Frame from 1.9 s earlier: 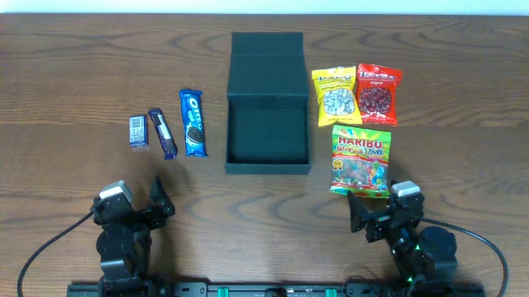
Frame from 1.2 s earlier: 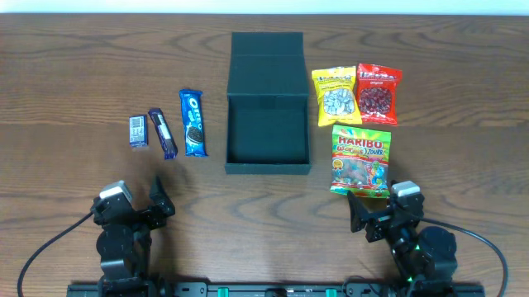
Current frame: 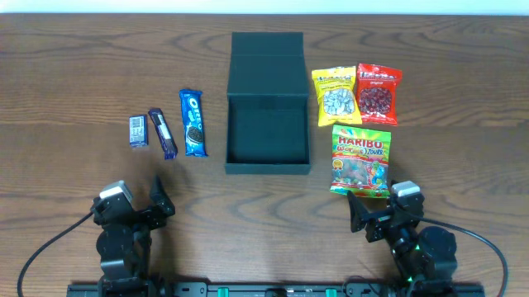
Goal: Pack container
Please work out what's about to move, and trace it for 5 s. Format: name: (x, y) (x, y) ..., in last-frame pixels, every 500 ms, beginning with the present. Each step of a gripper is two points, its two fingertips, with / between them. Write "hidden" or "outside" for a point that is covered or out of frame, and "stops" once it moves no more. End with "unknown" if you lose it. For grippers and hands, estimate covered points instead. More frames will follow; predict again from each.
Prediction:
green Haribo candy bag: (360, 162) (360, 162) (360, 162) (360, 162) (360, 162) (360, 156) (340, 134) (300, 127) (277, 132) stops
right gripper: (350, 192)/(392, 181) (351, 183)/(379, 182) (348, 164)/(375, 168) (341, 139)/(376, 145) (336, 152)/(372, 156) (342, 148)/(362, 152) (329, 134)/(348, 136) (289, 130)/(309, 130) (262, 132)/(287, 131) (258, 129)/(293, 129) (312, 170)/(354, 164)

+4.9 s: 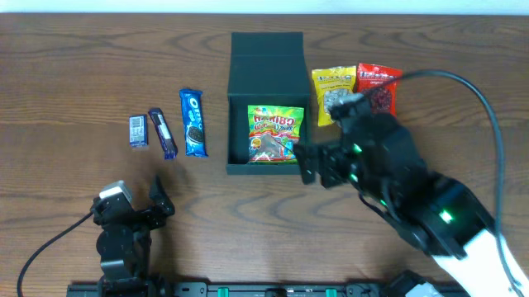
blue Oreo pack: (193, 123) (193, 123) (193, 123) (193, 123) (193, 123) (193, 123) (193, 123) (194, 122) (202, 119) (234, 112) (245, 129)
left gripper: (121, 186)/(157, 176) (121, 186)/(157, 176) (130, 172)/(167, 164) (139, 158)/(177, 153) (168, 125)/(204, 125) (179, 118)/(211, 118) (182, 120)/(209, 120) (185, 122)/(206, 122) (193, 122)/(210, 123) (223, 119)/(241, 121) (236, 128)/(254, 130)
right gripper: (303, 158)/(344, 152) (351, 218)/(397, 213) (354, 222)/(399, 216) (356, 225)/(401, 219) stops

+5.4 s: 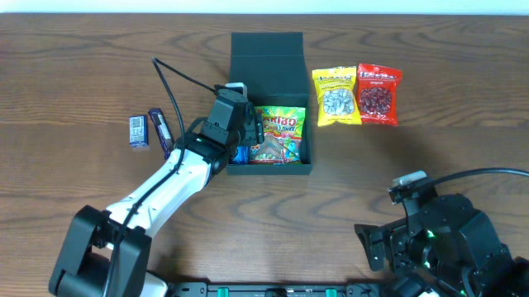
yellow Hacks candy bag: (336, 97) (336, 97) (336, 97) (336, 97) (336, 97) (336, 97) (337, 95) (337, 93) (333, 93) (309, 84) (270, 111)
left gripper: (232, 126)/(260, 130) (222, 129)/(252, 134) (211, 132)/(245, 138) (201, 134)/(237, 142) (201, 134)/(237, 142) (201, 134)/(237, 142) (201, 134)/(237, 142) (201, 134)/(237, 142) (201, 134)/(238, 141) (203, 134)/(241, 139) (185, 128)/(224, 128)
right gripper: (356, 226)/(401, 219) (354, 212)/(400, 208) (351, 199)/(398, 197) (349, 185)/(397, 186) (337, 145)/(379, 145) (325, 104)/(362, 104) (322, 107)/(351, 105) (327, 107)/(346, 104) (327, 106)/(344, 103) (318, 102)/(330, 92) (290, 126)/(296, 113)

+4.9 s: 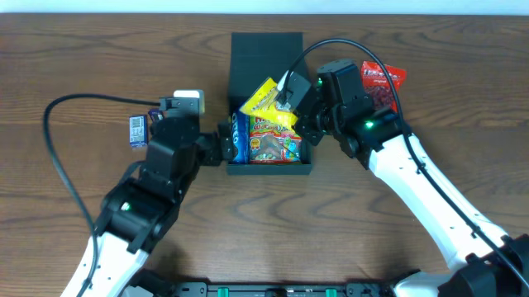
yellow Hacks candy bag: (273, 108) (265, 118) (269, 128) (269, 128) (272, 124) stops
right gripper: (293, 125)/(299, 112) (283, 128)/(290, 115) (281, 124)/(292, 112) (275, 135)/(286, 123) (276, 134)/(287, 121) (288, 122)/(305, 109) (349, 94)/(383, 93) (357, 90)/(391, 94) (353, 94)/(385, 100) (366, 95)/(384, 100) (368, 95)/(384, 99)

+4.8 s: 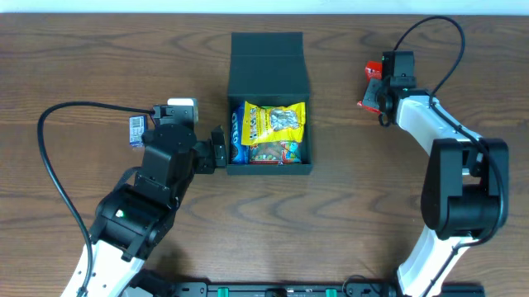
red Hacks candy bag: (382, 89) (378, 96) (310, 100) (283, 128) (273, 147) stops
left gripper: (180, 130)/(219, 130) (180, 130)/(219, 130) (177, 129)/(216, 128) (168, 133)/(207, 133) (161, 137)/(201, 137) (161, 139)/(201, 139) (161, 139)/(201, 139) (162, 139)/(201, 139) (164, 139)/(203, 139) stops
right gripper: (367, 94)/(384, 98) (369, 97)/(384, 101) (318, 111)/(327, 101) (290, 133)/(295, 121) (276, 148)/(279, 135) (277, 148)/(281, 134) (283, 148)/(285, 133) (290, 148)/(292, 131) (300, 144)/(305, 126) (311, 140)/(318, 121) (320, 139)/(332, 118)

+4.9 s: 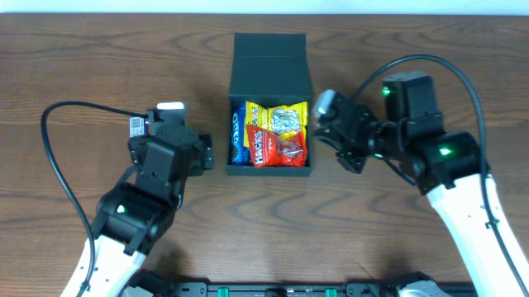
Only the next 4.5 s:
slim dark blue chocolate bar: hidden hidden (163, 133) hidden (163, 133) hidden (174, 133) hidden hidden (233, 145)
left gripper: (168, 139)/(207, 140) (162, 137)/(199, 134) (159, 137)/(194, 129) (165, 139)/(197, 128) (163, 139)/(189, 131) (169, 139)/(183, 134) (170, 139)/(183, 135) (194, 140)/(206, 139) (227, 144)/(237, 146) (228, 144)/(239, 146)
right gripper: (319, 137)/(329, 117) (323, 146)/(344, 119) (326, 153)/(355, 120) stops

